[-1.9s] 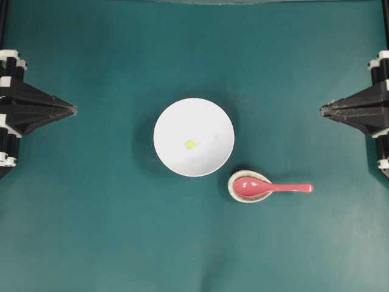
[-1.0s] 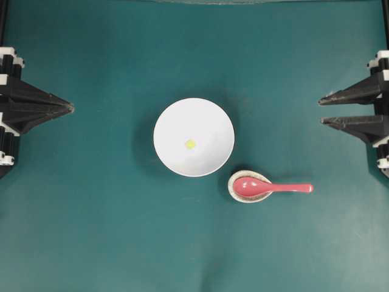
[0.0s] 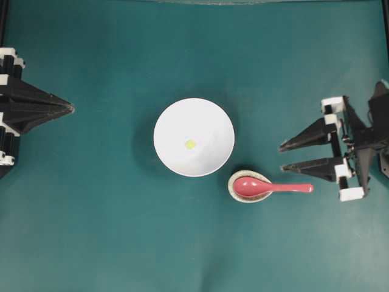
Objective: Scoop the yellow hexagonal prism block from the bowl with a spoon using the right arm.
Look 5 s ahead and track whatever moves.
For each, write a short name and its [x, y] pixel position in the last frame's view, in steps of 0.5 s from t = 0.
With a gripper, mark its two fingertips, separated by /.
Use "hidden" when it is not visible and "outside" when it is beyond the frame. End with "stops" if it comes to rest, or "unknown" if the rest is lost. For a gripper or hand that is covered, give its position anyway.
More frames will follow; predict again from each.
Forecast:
robot's right gripper: [289, 175]/[283, 139] [283, 199]/[276, 165] [280, 204]/[277, 172] [279, 202]/[278, 171] [278, 201]/[278, 171] [280, 201]/[280, 171] [281, 196]/[281, 176] [281, 201]/[280, 180] [284, 198]/[283, 177] [282, 193]/[282, 174] [276, 193]/[277, 176]

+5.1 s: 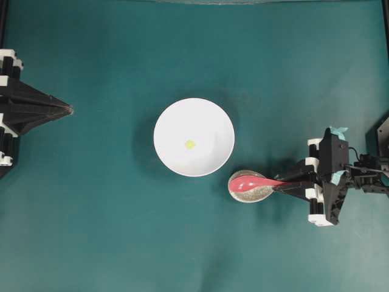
red spoon: [266, 184] [270, 186] [268, 187] [268, 187] [268, 187] [268, 187] [268, 187] [268, 187] [268, 187] [265, 182] [256, 172]
robot's right gripper: [276, 193]/[277, 176] [278, 199]/[279, 173] [278, 196]/[279, 168] [275, 194]/[277, 166] [279, 198]/[280, 169] [279, 198]/[280, 170] [280, 199]/[280, 171] [281, 200]/[280, 172] [281, 200]/[280, 173] [281, 197]/[280, 176] [283, 195]/[283, 175]

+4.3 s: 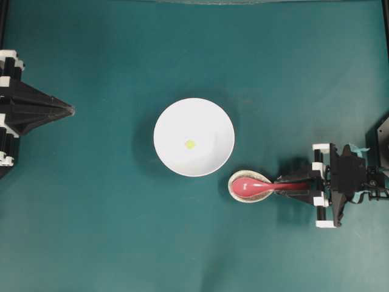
red spoon: [268, 187] [260, 176] [251, 165] [242, 154] [232, 134] [230, 130] [227, 130] [223, 134] [220, 138] [216, 139] [209, 138]
yellow hexagonal prism block: [190, 144] [190, 144] [190, 144] [190, 144] [190, 144] [190, 144] [190, 144] [190, 144] [190, 144] [188, 144] [181, 142]
robot's left gripper: [65, 98]/[65, 105] [65, 102]/[64, 108] [66, 103]/[65, 110] stops
robot's right gripper: [281, 196]/[280, 176] [283, 200]/[282, 178] [277, 185]/[277, 164] [258, 162]/[260, 142] [248, 143]/[251, 125] [238, 145]/[241, 126] [239, 136]/[243, 117] [234, 145]/[238, 125] [230, 147]/[234, 128] [225, 147]/[230, 129] [214, 146]/[219, 127]

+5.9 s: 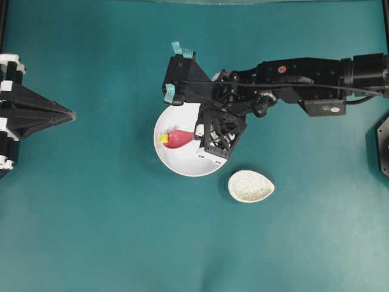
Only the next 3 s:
red spoon: [191, 137] [188, 135] [190, 133] [191, 131] [190, 129] [187, 115] [193, 111]
yellow hexagonal prism block: [164, 139] [162, 136] [163, 134] [164, 132] [163, 131] [169, 115] [177, 111]
robot's right gripper: [193, 142]/[198, 123] [191, 140]/[196, 120] [190, 138]/[195, 118] [194, 135]/[199, 116] [196, 136]/[200, 116] [200, 125]/[204, 103] [211, 120]/[214, 98]

